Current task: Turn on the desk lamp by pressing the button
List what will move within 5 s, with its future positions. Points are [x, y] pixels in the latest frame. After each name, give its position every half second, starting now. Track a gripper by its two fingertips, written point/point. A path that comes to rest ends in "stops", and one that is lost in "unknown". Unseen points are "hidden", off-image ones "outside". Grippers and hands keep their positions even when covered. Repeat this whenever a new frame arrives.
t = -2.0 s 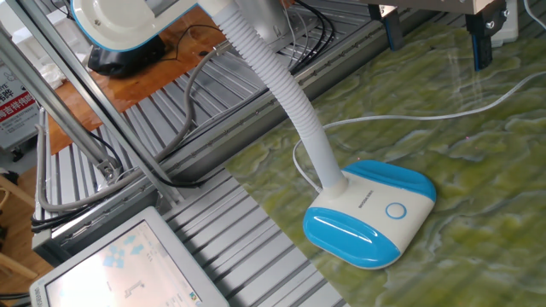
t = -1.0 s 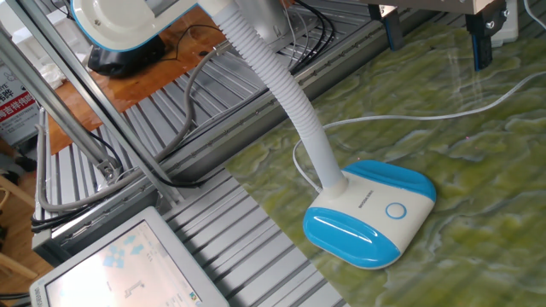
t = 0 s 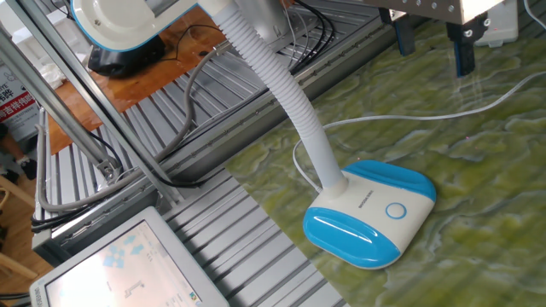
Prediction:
robot gripper with black fingers: [409, 54]/[463, 75] [415, 59]/[450, 73] [426, 64]/[436, 68] [425, 65]/[434, 69] [424, 67]/[432, 69] [422, 67]/[430, 69] [421, 67]/[429, 69] [421, 67]/[429, 69] [423, 67]/[431, 69] stops

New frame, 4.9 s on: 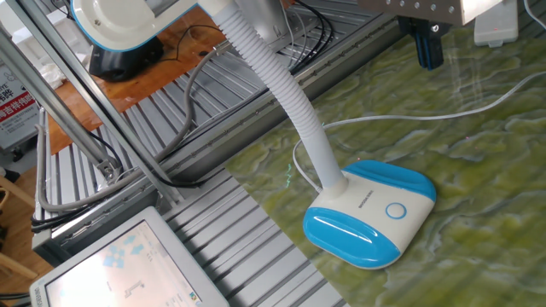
robot gripper with black fingers: [426, 67]/[433, 69] [426, 67]/[434, 70] [427, 67]/[435, 70] [427, 67]/[435, 69] [426, 67]/[434, 69] [426, 66]/[435, 68] [427, 66]/[435, 68] [425, 66]/[433, 68] [422, 65]/[431, 67] [424, 58]/[433, 60] [423, 54]/[432, 55]

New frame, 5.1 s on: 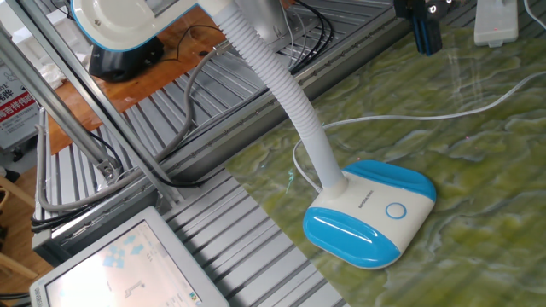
robot gripper with black fingers: [423, 53]/[432, 55] [420, 55]/[429, 57] [419, 57]/[428, 59] [414, 59]/[424, 61] [409, 65]/[419, 66] [409, 76]/[420, 78] [435, 86]/[446, 87] [438, 86]/[450, 87] [440, 83]/[451, 84] [444, 83]/[456, 84] [455, 83]/[466, 85]

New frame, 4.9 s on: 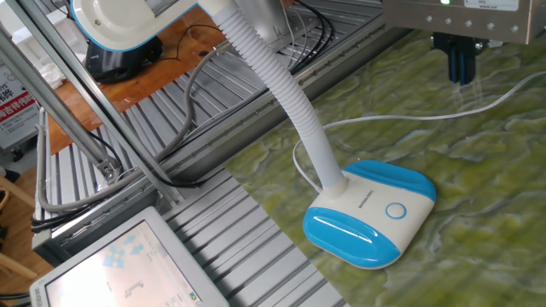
robot gripper with black fingers: [454, 83]/[465, 84] [460, 85]/[471, 87] [461, 85]/[472, 86] [459, 84]/[470, 85] [437, 96]/[448, 98] [415, 108]/[427, 111] [399, 127]/[410, 130] [400, 144]/[410, 148] [405, 154]/[416, 158] [415, 162]/[425, 165] [416, 158]/[426, 161]

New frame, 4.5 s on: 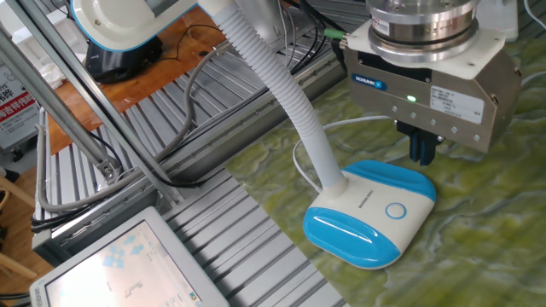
robot gripper with black fingers: [415, 162]/[425, 165] [416, 158]/[426, 161] [418, 154]/[427, 157] [417, 155]/[427, 159] [413, 166]/[423, 170] [409, 177]/[419, 181] [392, 195]/[401, 199] [385, 206]/[394, 210] [386, 209]/[396, 213] [395, 212]/[404, 216] [407, 212]/[416, 216]

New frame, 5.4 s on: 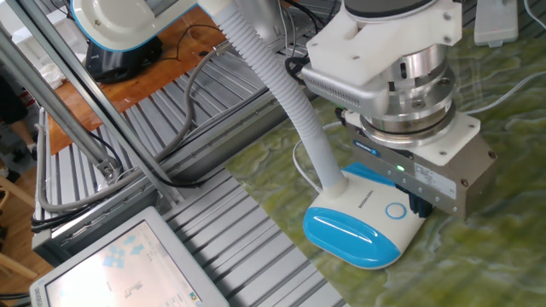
robot gripper with black fingers: [415, 213]/[423, 218] [405, 207]/[424, 222] [398, 201]/[425, 224] [402, 197]/[448, 228] [392, 189]/[471, 239] [388, 198]/[471, 249] [386, 205]/[471, 255] [388, 206]/[472, 256] [387, 206]/[471, 255] [389, 207]/[473, 257] [395, 209]/[474, 251]

